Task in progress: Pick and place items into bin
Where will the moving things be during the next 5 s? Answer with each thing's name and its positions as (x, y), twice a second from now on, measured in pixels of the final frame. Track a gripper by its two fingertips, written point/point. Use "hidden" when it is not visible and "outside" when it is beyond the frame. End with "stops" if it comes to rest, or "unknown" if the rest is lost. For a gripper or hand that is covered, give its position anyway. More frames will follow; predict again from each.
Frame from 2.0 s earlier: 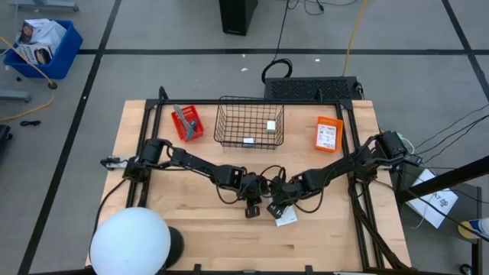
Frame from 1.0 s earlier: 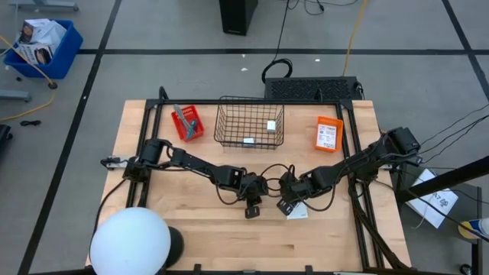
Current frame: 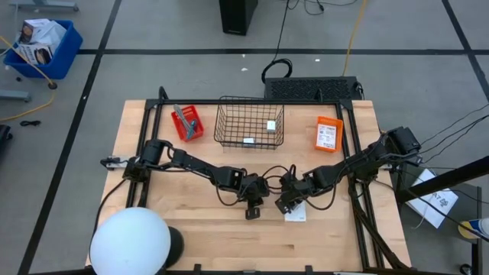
white printed card package: (296, 209) (299, 209) (300, 208) (299, 208) (294, 194) (287, 173) (286, 170) (286, 170) (286, 170) (286, 170) (283, 184)
robot's left gripper: (263, 203)/(263, 204) (264, 203)/(264, 204) (265, 203)/(265, 204) (272, 202)/(272, 204) (265, 201)/(265, 203) (264, 202)/(264, 203) (264, 202)/(264, 203) (267, 206)/(267, 207) (258, 187)/(258, 189) (233, 173)/(233, 175) (229, 171)/(229, 172)
robot's right gripper: (286, 202)/(290, 199) (288, 206)/(291, 201) (309, 214)/(310, 212) (314, 223)/(314, 223) (299, 221)/(299, 221) (283, 208)/(283, 208) (290, 172)/(290, 172) (293, 165)/(293, 165) (295, 162)/(295, 162) (294, 166)/(294, 166) (293, 181)/(293, 181)

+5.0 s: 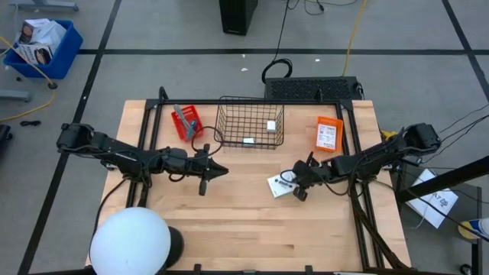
white printed card package: (283, 184) (278, 201) (279, 206) stops
robot's right gripper: (293, 181)/(293, 181) (291, 201)/(291, 201) (293, 206)/(293, 206) (284, 211)/(284, 210) (278, 211)/(276, 207) (273, 202)/(271, 198) (285, 192)/(284, 181) (287, 201)/(285, 192) (286, 203)/(284, 195) (286, 201)/(284, 194) (286, 197)/(286, 197)

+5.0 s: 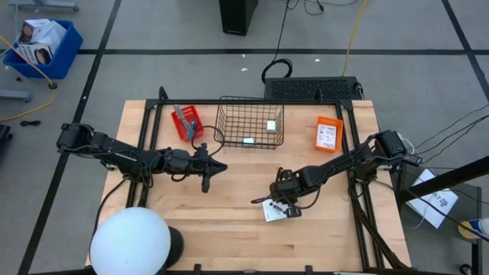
white printed card package: (277, 209) (282, 195) (302, 163) (321, 136) (328, 126) (328, 128) (327, 131) stops
robot's left gripper: (228, 167)/(228, 168) (228, 165)/(229, 167) (228, 165)/(228, 166) (228, 165)/(228, 166) (228, 166)/(228, 167) (228, 169)/(228, 170) (228, 169)/(228, 170) (228, 171)/(228, 172) (228, 183)/(227, 184) (227, 186)/(227, 187) (215, 182)/(214, 183)
robot's right gripper: (286, 197)/(286, 197) (290, 186)/(290, 186) (312, 165)/(312, 165) (338, 138)/(338, 138) (339, 127)/(339, 127) (339, 134)/(339, 134) (332, 135)/(337, 135) (320, 137)/(327, 136) (279, 156)/(283, 150) (274, 189)/(274, 182) (286, 195)/(285, 187)

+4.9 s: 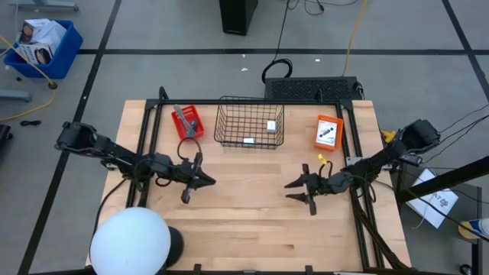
robot's left gripper: (217, 183)/(217, 184) (209, 180)/(209, 182) (209, 181)/(209, 182) (208, 179)/(208, 180) (203, 174)/(202, 176) (198, 171)/(198, 172) (195, 170)/(194, 171) (191, 168)/(190, 169) stops
robot's right gripper: (285, 195)/(284, 187) (291, 191)/(290, 183) (297, 189)/(295, 182) (303, 184)/(302, 176) (307, 179)/(306, 171) (311, 176)/(310, 168) (312, 171)/(312, 164) (310, 171)/(310, 163) (311, 177)/(309, 169) (308, 173)/(307, 165) (306, 164)/(306, 156)

